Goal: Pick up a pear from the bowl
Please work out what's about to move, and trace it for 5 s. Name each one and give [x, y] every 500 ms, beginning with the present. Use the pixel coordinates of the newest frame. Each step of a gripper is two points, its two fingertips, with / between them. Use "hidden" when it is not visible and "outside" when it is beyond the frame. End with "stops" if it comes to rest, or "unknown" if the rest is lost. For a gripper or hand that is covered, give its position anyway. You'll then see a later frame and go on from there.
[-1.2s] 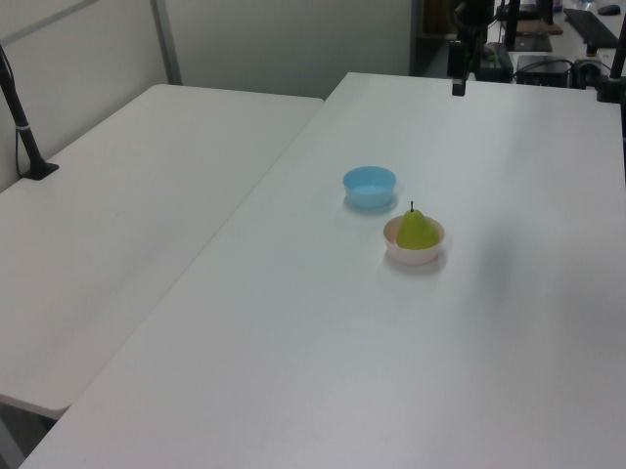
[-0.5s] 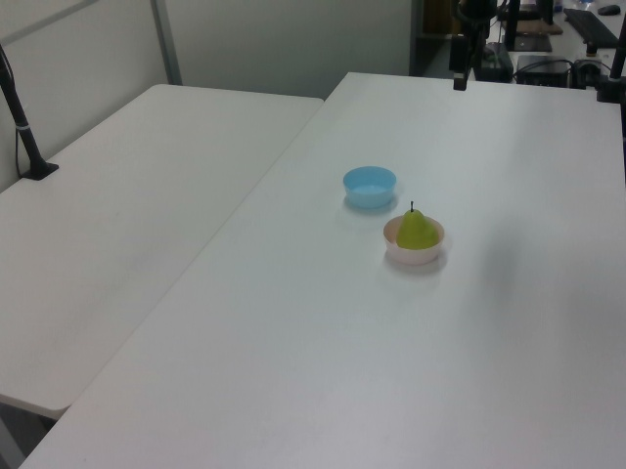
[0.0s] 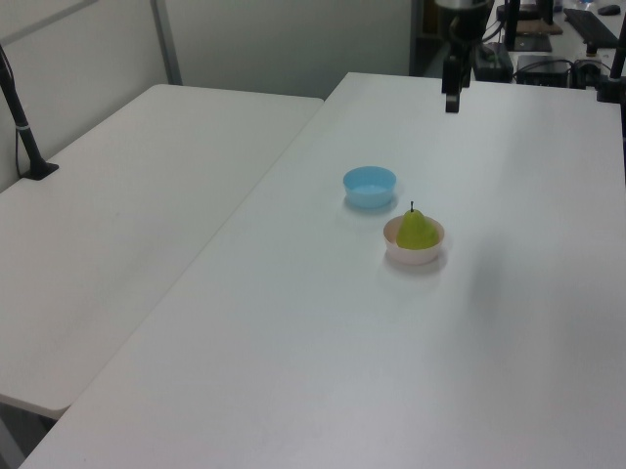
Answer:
green pear: [417, 233] [417, 233] [417, 233] [417, 233] [413, 227] [416, 183] [437, 147] [442, 152] [436, 176] stops
gripper: [462, 91]/[451, 114] [432, 165]/[427, 192] [425, 202]/[420, 230] [419, 220]/[414, 246] [414, 223]/[411, 242] [415, 173]/[411, 191] [442, 133]/[437, 148] [446, 148]/[439, 162] [439, 168]/[433, 183] [448, 113]/[439, 135] [465, 80]/[453, 101]

